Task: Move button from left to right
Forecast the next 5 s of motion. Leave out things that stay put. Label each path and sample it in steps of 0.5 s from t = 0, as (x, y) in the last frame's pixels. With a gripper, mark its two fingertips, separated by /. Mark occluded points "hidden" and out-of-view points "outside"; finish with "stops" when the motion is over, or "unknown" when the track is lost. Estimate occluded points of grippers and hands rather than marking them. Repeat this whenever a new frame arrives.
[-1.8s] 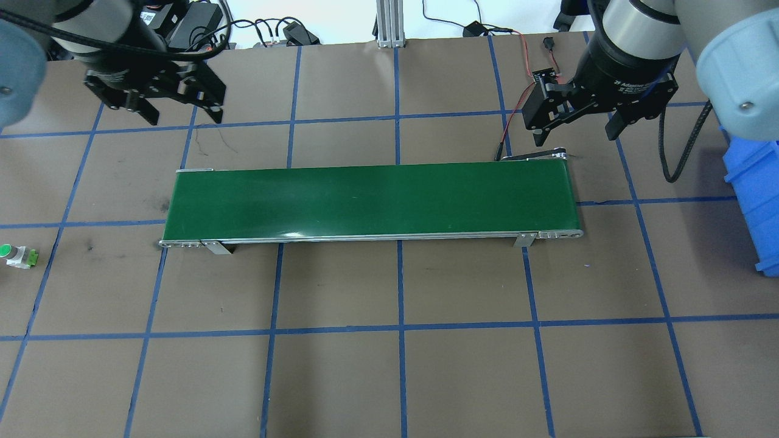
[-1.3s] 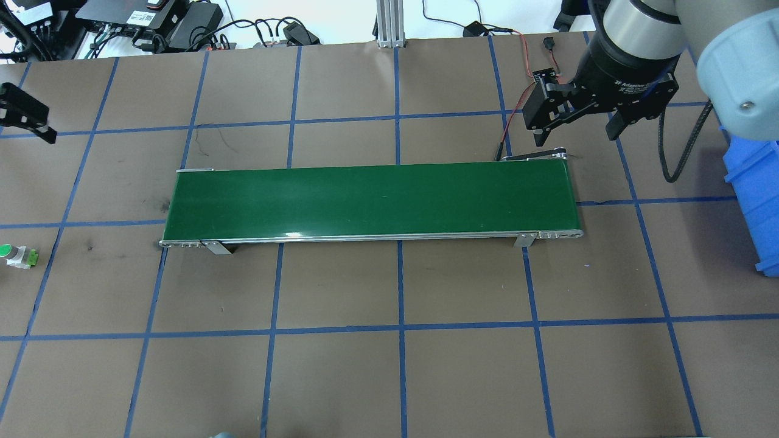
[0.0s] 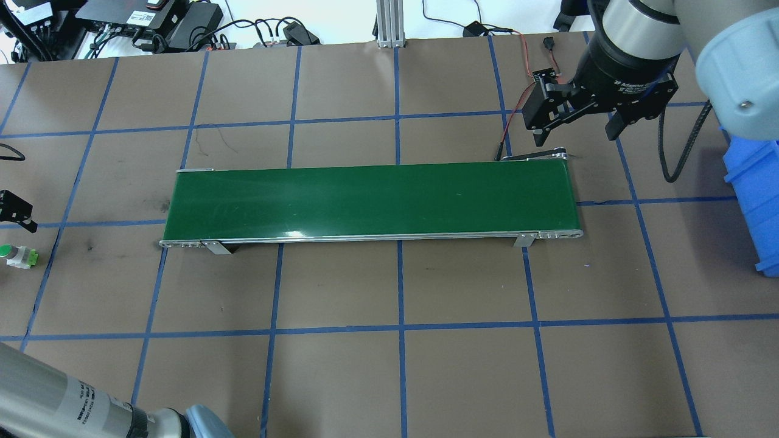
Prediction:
green push button: (18, 255) (18, 255) (18, 255) (18, 256) hidden (47, 169) (93, 164) (153, 166) (179, 180) (195, 187) (217, 187)
robot's left gripper: outside/(28, 226) outside/(34, 239) outside/(32, 251) (19, 262)/(19, 262) (8, 254)/(8, 254) (15, 196)/(15, 196) (109, 164)/(109, 164) (167, 169)/(167, 169) (178, 188)/(191, 188) (162, 190)/(206, 189) (157, 180)/(208, 179)

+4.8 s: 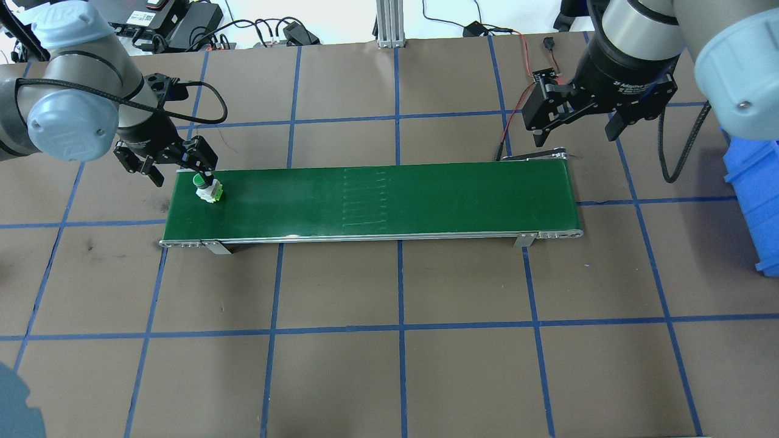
green push button: (207, 187) (230, 187) (253, 186) (279, 186) (305, 185) (325, 184) (352, 184) (378, 183) (401, 183) (429, 181) (461, 180)
robot's left gripper: (161, 182)/(208, 181) (145, 176)/(200, 174) (122, 171)/(181, 170) (126, 175)/(184, 174) (129, 175)/(186, 174) (132, 171)/(188, 170) (127, 169)/(186, 163) (128, 162)/(186, 157) (146, 161)/(205, 154) (147, 167)/(208, 160) (143, 170)/(204, 163)
robot's right gripper: (539, 139)/(606, 135) (538, 139)/(606, 135) (532, 140)/(597, 136) (518, 127)/(577, 124) (505, 136)/(558, 134) (504, 158)/(553, 156) (493, 159)/(541, 162) (494, 150)/(540, 158) (493, 151)/(539, 161) (481, 154)/(527, 168) (459, 157)/(505, 170)

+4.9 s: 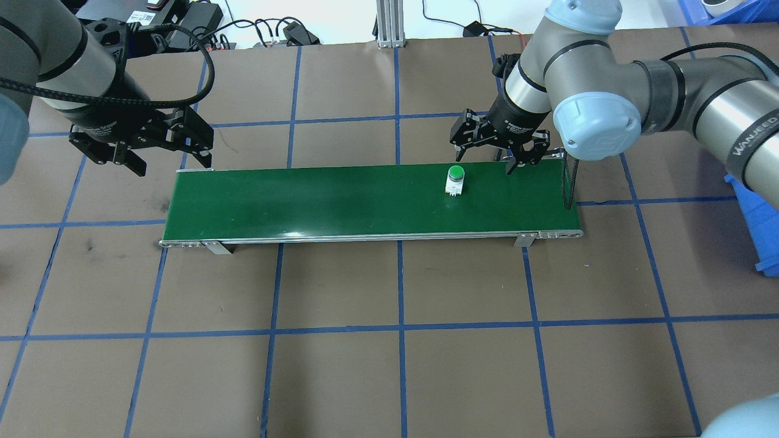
green push button: (455, 180) (481, 180) (501, 180) (528, 164) (586, 135) (703, 119) hidden hidden hidden hidden hidden
robot's right gripper: (460, 156)/(506, 169) (471, 168)/(503, 175) (499, 173)/(508, 174) (509, 166)/(520, 166) (566, 130)/(577, 127) (688, 117)/(698, 110) outside outside outside outside outside

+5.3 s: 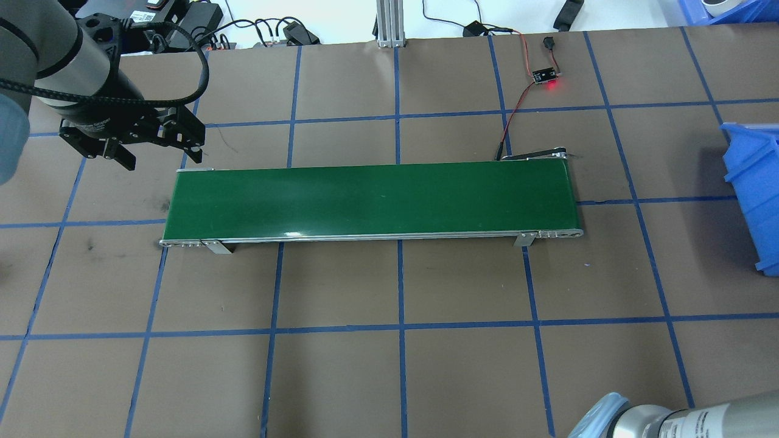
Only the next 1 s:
robot's right gripper: outside outside (667, 119)/(723, 89)

